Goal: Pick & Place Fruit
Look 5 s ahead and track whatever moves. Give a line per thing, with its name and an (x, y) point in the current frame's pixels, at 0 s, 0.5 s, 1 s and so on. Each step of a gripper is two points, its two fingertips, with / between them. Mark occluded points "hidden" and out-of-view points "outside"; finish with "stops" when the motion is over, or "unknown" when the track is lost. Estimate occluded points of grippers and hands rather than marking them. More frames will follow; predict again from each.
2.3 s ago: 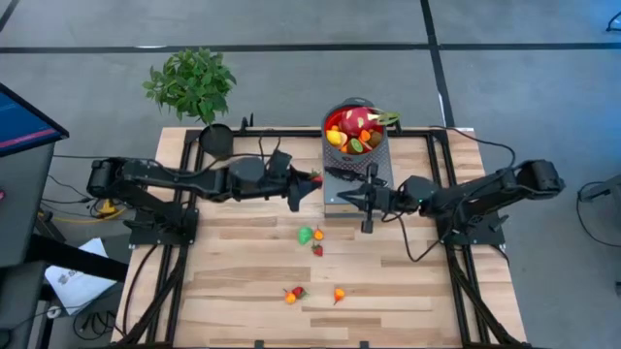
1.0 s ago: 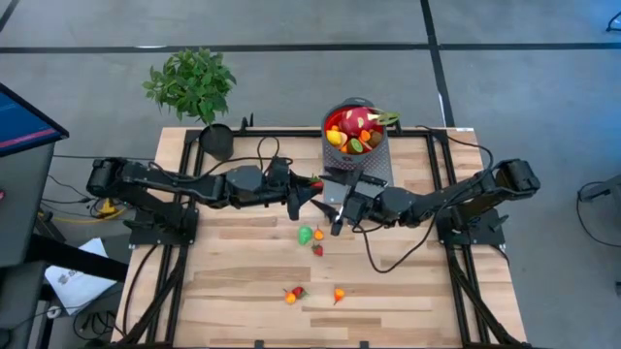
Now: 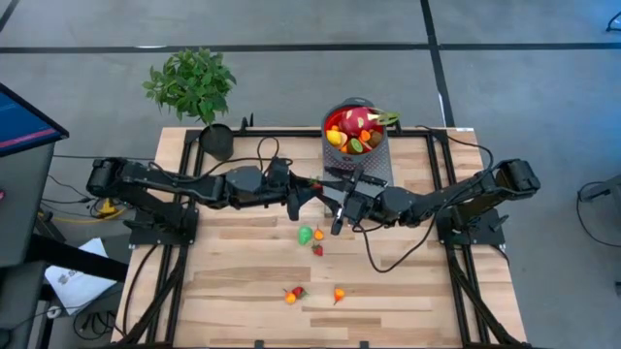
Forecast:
red strawberry: (316, 185) (315, 185) (322, 179) (340, 163) (358, 147) (367, 140) (371, 143) stops
robot's left gripper: (319, 181)/(322, 188) (319, 178)/(323, 185) (318, 175)/(324, 185) (309, 153)/(315, 164) (305, 150)/(310, 161) (305, 151)/(310, 161) (305, 151)/(310, 161) (305, 151)/(310, 161) (308, 189)/(310, 201) (298, 228)/(300, 241) (297, 248)/(299, 257)
robot's right gripper: (313, 192)/(316, 184) (313, 193)/(316, 184) (313, 193)/(316, 184) (332, 167)/(336, 159) (353, 142)/(358, 135) (352, 136)/(356, 129) (352, 135)/(362, 122) (364, 162)/(368, 151) (374, 197)/(374, 190) (373, 211)/(372, 204) (365, 217)/(364, 209)

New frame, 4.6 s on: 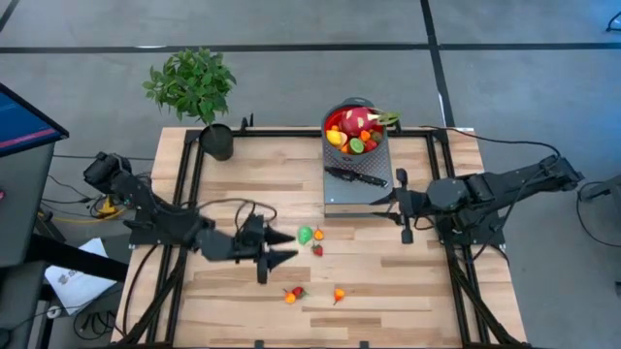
robot's left gripper: (296, 237)/(298, 250) (297, 248)/(299, 257) (298, 248)/(299, 256) (302, 270)/(301, 279) (305, 300)/(304, 308) (315, 323)/(315, 327) (303, 301)/(303, 302) (305, 295)/(305, 295) (308, 288)/(308, 288) (302, 280)/(304, 290) (301, 277)/(302, 301)
robot's right gripper: (371, 212)/(370, 205) (365, 216)/(364, 209) (366, 228)/(365, 221) (379, 259)/(376, 252) (388, 272)/(384, 264) (382, 263)/(379, 255) stops

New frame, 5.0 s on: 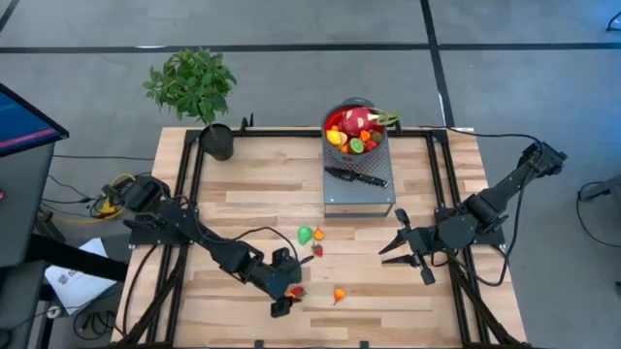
red strawberry: (299, 292) (299, 292) (299, 292) (299, 292) (299, 291) (303, 284) (312, 239) (317, 188) (316, 184) (323, 185) (330, 187)
robot's left gripper: (301, 277)/(302, 301) (301, 279)/(302, 300) (301, 284)/(302, 304) (301, 284)/(303, 303) (300, 286)/(302, 299) (304, 286)/(306, 294) (318, 242)/(320, 250) (324, 187)/(325, 192) (324, 181)/(325, 186) (330, 184)/(331, 189) (337, 185)/(337, 190)
robot's right gripper: (383, 262)/(380, 254) (383, 262)/(380, 254) (383, 262)/(380, 254) (383, 262)/(381, 254) (383, 261)/(381, 254) (384, 261)/(381, 254) (391, 255)/(387, 247) (378, 228)/(377, 221) (353, 204)/(353, 194) (331, 208)/(335, 184) (325, 207)/(330, 183)

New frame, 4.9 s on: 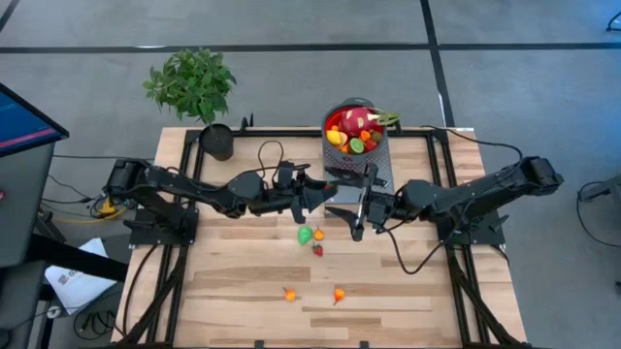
red strawberry: (330, 187) (329, 188) (328, 189) (326, 194) (306, 249) (301, 265) (301, 268) (301, 270) (299, 270) (300, 270) hidden
red strawberry: (317, 250) (317, 250) (317, 250) (317, 250) (320, 269) (317, 276) (311, 280) (307, 283) stops
green pear-shaped fruit: (305, 235) (305, 235) (305, 235) (305, 235) (299, 227) stops
robot's left gripper: (337, 185)/(337, 190) (336, 185)/(336, 190) (336, 184)/(336, 190) (336, 181)/(336, 191) (333, 182)/(332, 191) (319, 209)/(320, 212) (307, 240)/(307, 240) (305, 264)/(305, 265) (304, 275)/(304, 275) (298, 272)/(298, 273) (298, 259)/(305, 266)
robot's right gripper: (325, 207)/(330, 183) (326, 202)/(329, 186) (327, 198)/(329, 190) (328, 193)/(328, 191) (329, 195)/(329, 195) (357, 212)/(357, 212) (370, 210)/(370, 210) (369, 216)/(369, 216) (366, 215)/(366, 215) (364, 205)/(364, 205) (365, 206)/(365, 206)

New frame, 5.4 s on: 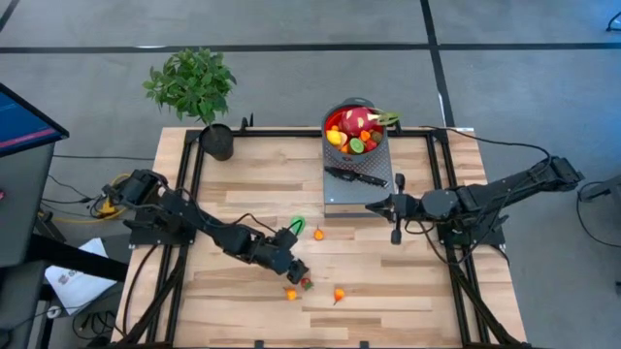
robot's left gripper: (295, 258)/(308, 270) (297, 258)/(309, 271) (312, 258)/(323, 267) (325, 247)/(335, 257) (338, 256)/(349, 266) (328, 253)/(340, 262) (310, 256)/(326, 263) (289, 268)/(307, 272) (296, 270)/(313, 273) (322, 266)/(338, 270) (341, 274)/(357, 280)

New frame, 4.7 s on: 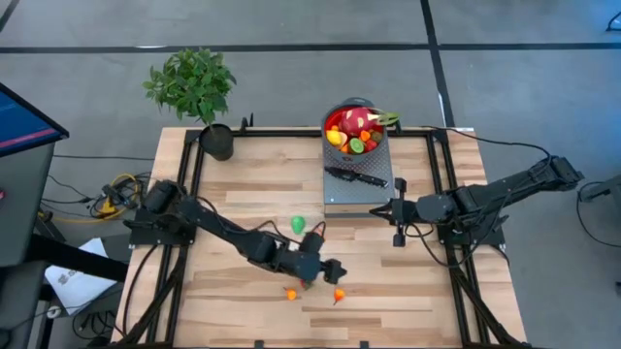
robot's left gripper: (331, 267)/(346, 271) (326, 265)/(343, 272) (300, 265)/(318, 273) (286, 266)/(305, 270) (291, 265)/(310, 269) (292, 269)/(311, 273) (295, 271)/(306, 273) (297, 271)/(304, 272) (298, 271)/(303, 272) (300, 272)/(301, 272) (304, 268)/(304, 268)

